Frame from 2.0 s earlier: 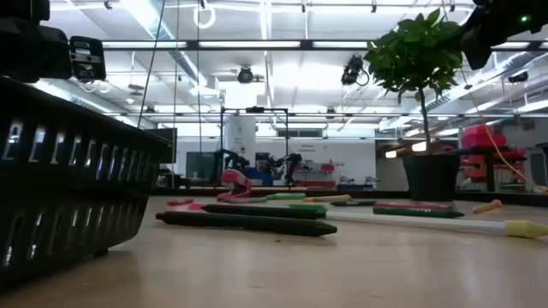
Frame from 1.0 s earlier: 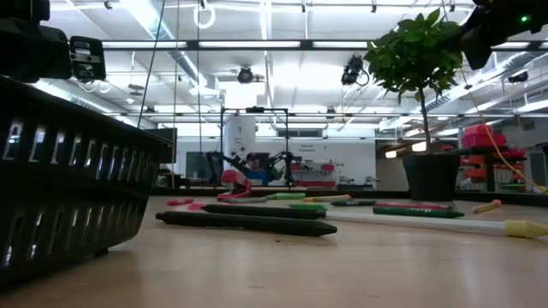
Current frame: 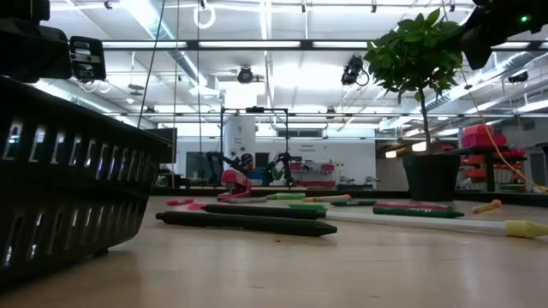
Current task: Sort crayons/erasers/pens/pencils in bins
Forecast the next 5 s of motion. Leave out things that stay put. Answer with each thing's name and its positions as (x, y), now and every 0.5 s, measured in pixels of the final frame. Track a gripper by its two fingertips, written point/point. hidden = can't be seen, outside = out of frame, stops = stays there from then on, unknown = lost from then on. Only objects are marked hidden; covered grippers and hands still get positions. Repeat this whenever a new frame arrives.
robot's left gripper: (60, 48)/(49, 46) (73, 46)/(62, 44) (76, 33)/(65, 30) outside outside outside (180, 86)/(175, 85) (138, 129)/(119, 130) (103, 167)/(86, 168) (105, 193)/(93, 195) (118, 193)/(108, 195)
robot's right gripper: (436, 45)/(437, 44) (436, 45)/(437, 44) (436, 45)/(437, 44) (420, 4)/(420, 4) (378, 32)/(377, 32) (375, 44)/(375, 45) (379, 79)/(379, 80) (373, 77)/(373, 78) (363, 81)/(363, 81) (364, 86)/(364, 87) (364, 88)/(364, 89)

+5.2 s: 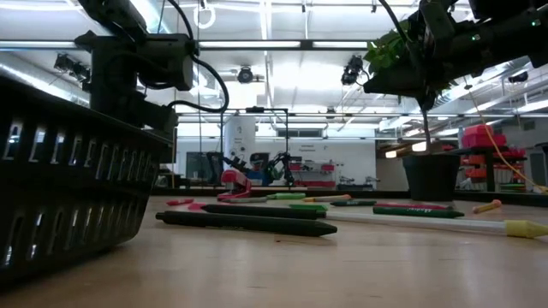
yellow pen: hidden hidden hidden (133, 149) (158, 57) (184, 6) (139, 4) (50, 3) hidden hidden hidden
robot's left gripper: (115, 194)/(105, 195) (110, 208)/(100, 210) (108, 204)/(104, 205) (150, 151)/(147, 150) (194, 59)/(196, 49) (262, 3)/outside outside outside outside outside outside
robot's right gripper: (364, 88)/(364, 89) (364, 88)/(364, 88) (364, 88)/(364, 89) (364, 88)/(364, 89) (365, 90)/(365, 90) (367, 17)/(367, 18) (373, 27)/(372, 28) (372, 30)/(372, 31) (367, 40)/(367, 41) (363, 48)/(362, 49) (362, 47)/(362, 48)

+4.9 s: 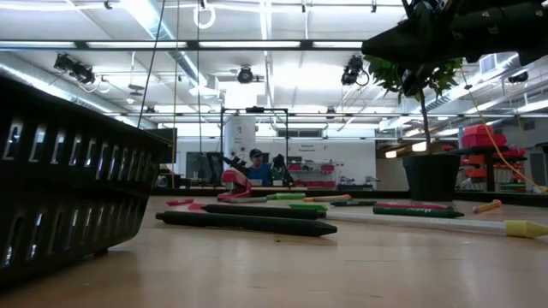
robot's right gripper: (363, 47)/(362, 48) (362, 47)/(362, 48) (367, 62)/(366, 63) (365, 62)/(365, 63) (365, 62)/(365, 63) (365, 62)/(365, 63) (364, 59)/(364, 60) (365, 62)/(365, 63) (363, 51)/(363, 52) (362, 53)/(362, 54) (362, 56)/(362, 57)

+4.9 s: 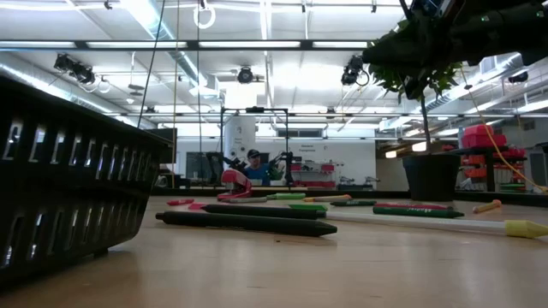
black pen: (264, 211) (264, 211) (264, 211) (264, 211) (264, 211) (264, 211) (253, 210) (243, 200) (184, 125) (128, 67) hidden
robot's left gripper: outside outside outside (206, 107)/(205, 103) (254, 127)/(251, 122) (269, 202)/(265, 202) (263, 219)/(259, 219) (256, 203)/(254, 203) (208, 125)/(207, 123) (108, 71)/(106, 69) outside
robot's right gripper: (363, 57)/(362, 57) (361, 54)/(361, 55) (363, 53)/(363, 54) (364, 56)/(364, 57) (375, 88)/(375, 89) (400, 135)/(399, 135) (414, 154)/(414, 154) (402, 139)/(401, 139) (402, 139)/(402, 140) (401, 137)/(400, 138) (386, 113)/(385, 113)

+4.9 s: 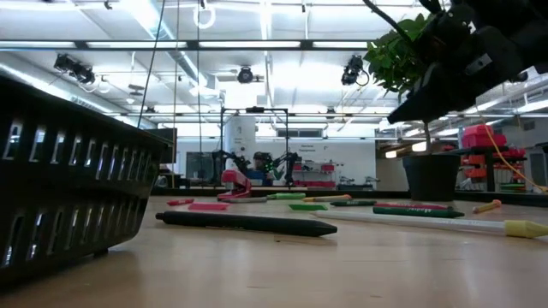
pink eraser: (209, 206) (209, 206) (209, 206) (209, 206) (209, 206) (209, 206) (209, 206) (209, 206) (209, 206) (213, 186) (187, 108)
robot's left gripper: outside outside outside outside outside (214, 101)/(215, 95) (208, 162)/(206, 162) (214, 194)/(207, 198) (212, 209)/(206, 214) (215, 191)/(214, 193) (194, 114)/(193, 108)
robot's right gripper: (389, 118)/(388, 118) (382, 111)/(382, 112) (382, 112)/(382, 112) (382, 111)/(382, 112) (383, 112)/(382, 112) (393, 124)/(393, 124) (398, 133)/(398, 133) stops

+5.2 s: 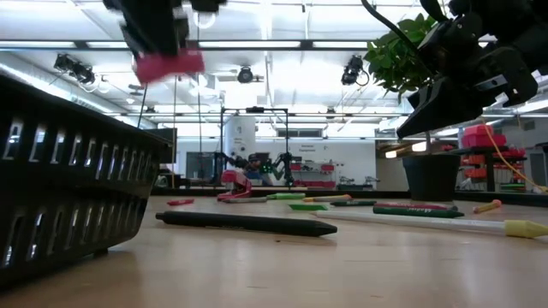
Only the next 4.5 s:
pink eraser: (169, 65) (41, 31) (38, 103) (35, 176) (33, 234) stops
robot's left gripper: (166, 63)/(162, 49) (29, 35)/(6, 7) (38, 136)/outside (40, 118)/outside (75, 133)/(54, 129) (91, 182)/(63, 188) (103, 189)/(74, 192) (100, 190)/(69, 191) (95, 214)/(63, 218) (100, 211)/(87, 212)
robot's right gripper: (399, 134)/(399, 134) (392, 123)/(392, 123) (393, 123)/(392, 123) (394, 125)/(394, 126) (395, 127)/(394, 127) (397, 130)/(397, 131) (400, 134)/(399, 135) stops

